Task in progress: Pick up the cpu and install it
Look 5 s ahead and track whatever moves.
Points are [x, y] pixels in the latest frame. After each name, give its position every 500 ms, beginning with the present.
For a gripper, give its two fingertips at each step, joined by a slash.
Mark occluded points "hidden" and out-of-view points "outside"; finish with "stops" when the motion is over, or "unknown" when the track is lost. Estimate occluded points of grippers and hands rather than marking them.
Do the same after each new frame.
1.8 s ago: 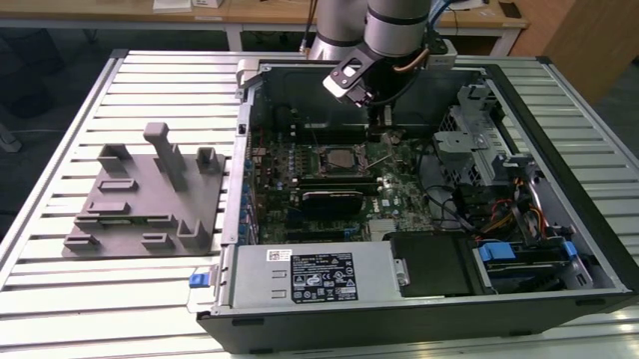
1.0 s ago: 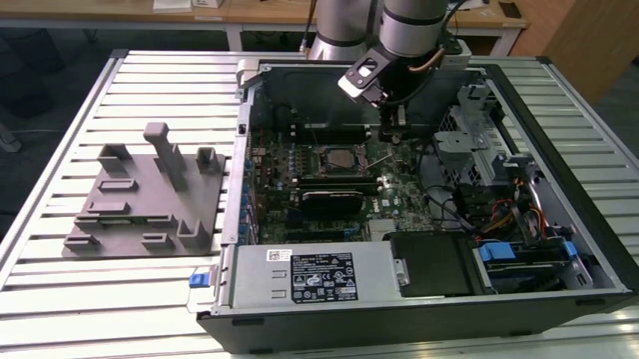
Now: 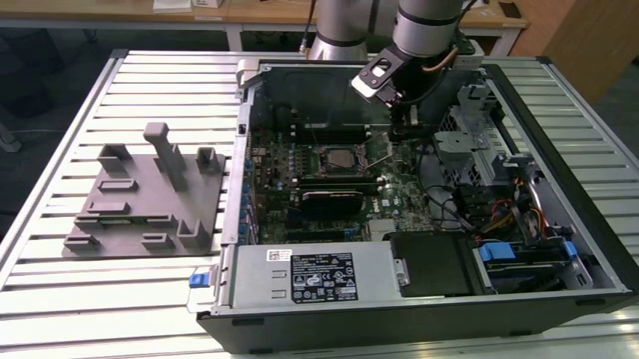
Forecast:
metal CPU socket lever: [382, 157] [382, 157] [382, 157] [382, 157] [382, 157] [382, 157] [381, 155] [376, 153] [367, 150] [360, 150] [357, 151]
gripper: [394, 140]/[394, 140] [398, 140]/[398, 140] [400, 140]/[400, 140] [401, 143]/[401, 142] [400, 145]/[400, 145] [400, 145]/[400, 145] [397, 145]/[397, 145] [392, 145]/[391, 144] [383, 144]/[383, 144] [371, 144]/[371, 143] [365, 143]/[365, 143]

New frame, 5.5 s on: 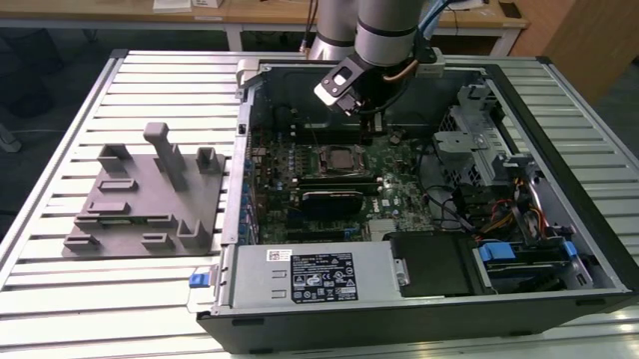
metal CPU socket lever: [356, 151] [354, 152] [351, 154] [348, 155] [346, 157] stops
gripper: [365, 143]/[365, 143] [361, 144]/[360, 143] [356, 145]/[356, 145] [352, 148]/[352, 148] [348, 151]/[348, 150] stops

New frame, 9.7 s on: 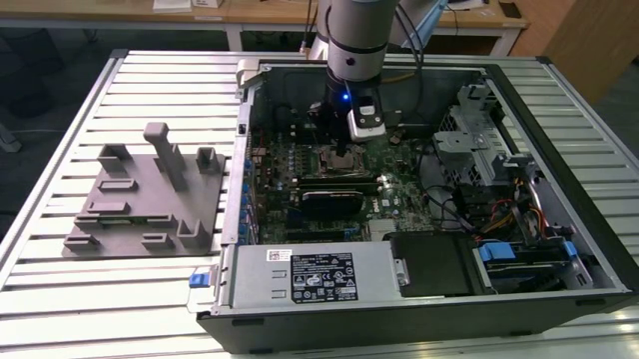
gripper: [342, 153]/[341, 153] [341, 154]/[341, 154] [341, 154]/[341, 154] [341, 154]/[341, 154] [342, 154]/[342, 154] [342, 155]/[341, 155] [340, 155]/[340, 155] [337, 156]/[337, 156] [336, 156]/[336, 156] [332, 156]/[332, 156] [328, 158]/[328, 158]

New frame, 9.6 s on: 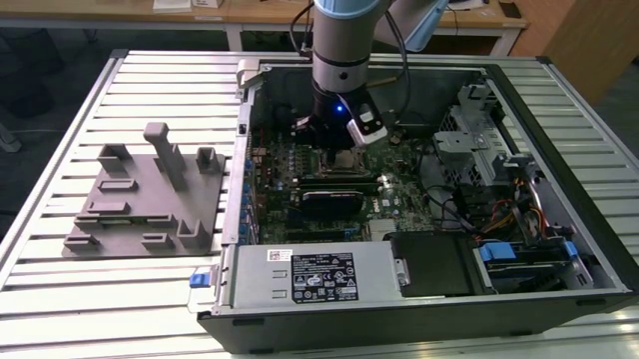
gripper: [331, 160]/[331, 160] [331, 157]/[331, 157] [332, 153]/[331, 153] [332, 149]/[332, 149] [333, 147]/[332, 147] [336, 147]/[335, 147] [337, 148]/[337, 148] [339, 148]/[339, 148] [344, 150]/[343, 150] stops

